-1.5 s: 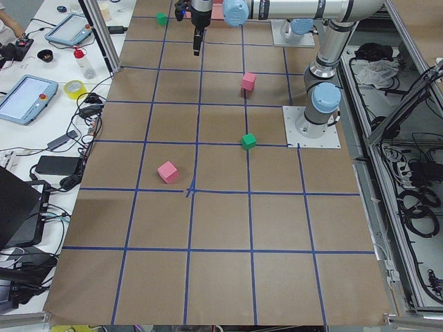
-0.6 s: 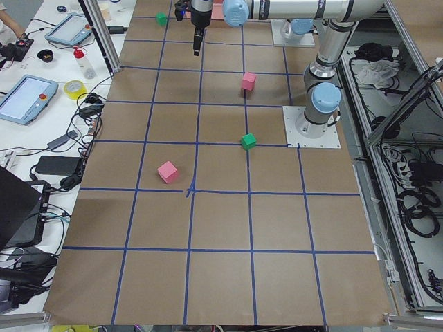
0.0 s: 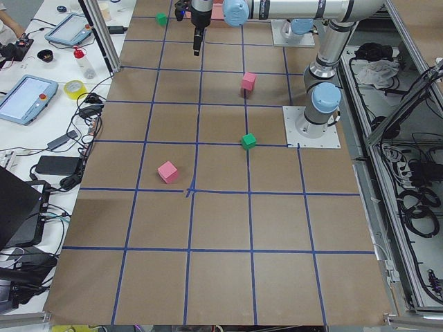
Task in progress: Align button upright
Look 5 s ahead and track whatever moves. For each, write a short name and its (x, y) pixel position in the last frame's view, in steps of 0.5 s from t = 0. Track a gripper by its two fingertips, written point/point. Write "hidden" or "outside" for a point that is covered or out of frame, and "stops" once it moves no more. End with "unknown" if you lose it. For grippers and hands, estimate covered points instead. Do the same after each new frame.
robot's right gripper: outside outside outside outside outside outside (212, 6)/outside (214, 9)/(222, 2) (216, 11)/(224, 4) (216, 12)/(223, 5) (217, 10)/(221, 7)

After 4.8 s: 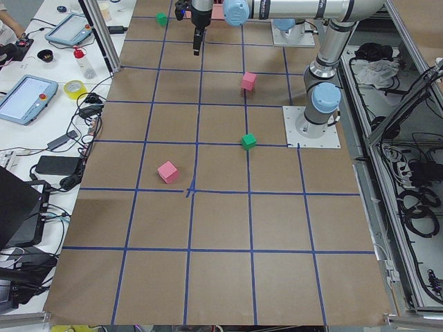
yellow-capped black push button: hidden hidden hidden hidden hidden hidden hidden hidden (179, 53) (180, 61) (182, 64)
robot's right gripper: (218, 11)/(222, 8) (215, 7)/(219, 4) outside outside outside (195, 4)/outside (188, 25)/(190, 19) (184, 40)/(185, 35) (178, 54)/(180, 49) (179, 63)/(181, 58) (181, 68)/(182, 62)

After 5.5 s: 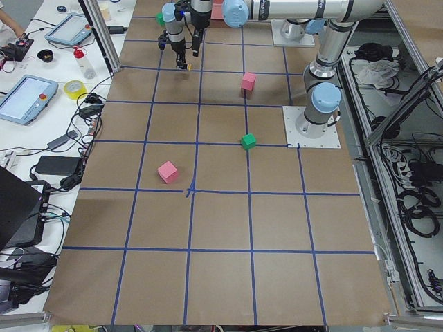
robot's left gripper: (196, 57)/(199, 44) (196, 57)/(199, 44) (196, 57)/(199, 44) (196, 57)/(200, 44) (196, 58)/(200, 45) (192, 65)/(196, 53) (192, 77)/(195, 64) (189, 81)/(191, 68) (184, 78)/(185, 65) (183, 75)/(184, 63) (181, 71)/(183, 60)
robot's right gripper: (184, 69)/(185, 64) (185, 70)/(186, 65) (184, 72)/(186, 67) (184, 73)/(185, 66) (185, 64)/(188, 53) (195, 42)/(196, 32) (194, 16)/(197, 6) outside outside outside outside

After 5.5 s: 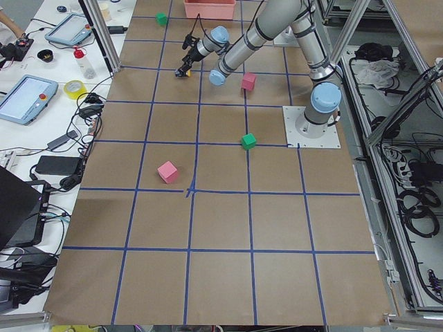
yellow-capped black push button: (183, 73) (183, 73) (183, 73) (182, 72) (182, 68) (182, 60) (181, 52) (186, 56) (190, 61) (194, 65) (195, 67)
robot's left gripper: (179, 73)/(183, 63) (183, 77)/(185, 67) (184, 79)/(186, 68) (184, 78)/(186, 71) (182, 72)/(183, 68) (177, 62)/(178, 57) (185, 56)/(186, 52) (197, 60)/(198, 55) (195, 63)/(196, 58) (195, 68)/(196, 63) (198, 71)/(199, 66)

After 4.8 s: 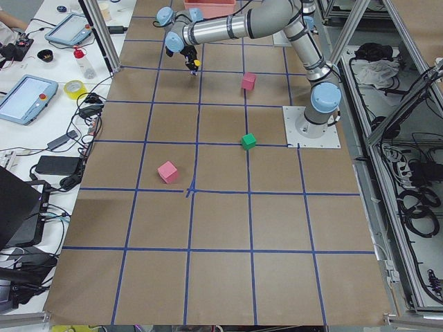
robot's left gripper: (198, 70)/(198, 66) (198, 70)/(199, 65) (195, 69)/(197, 57) (191, 57)/(192, 44) (196, 44)/(198, 30) (198, 53)/(200, 40) (206, 53)/(207, 39) stops

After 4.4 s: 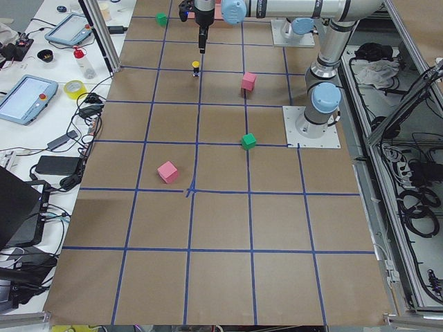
robot's right gripper: outside outside outside outside outside (195, 9)/(198, 1) (196, 11)/(199, 2) (200, 5)/outside (203, 1)/outside stops

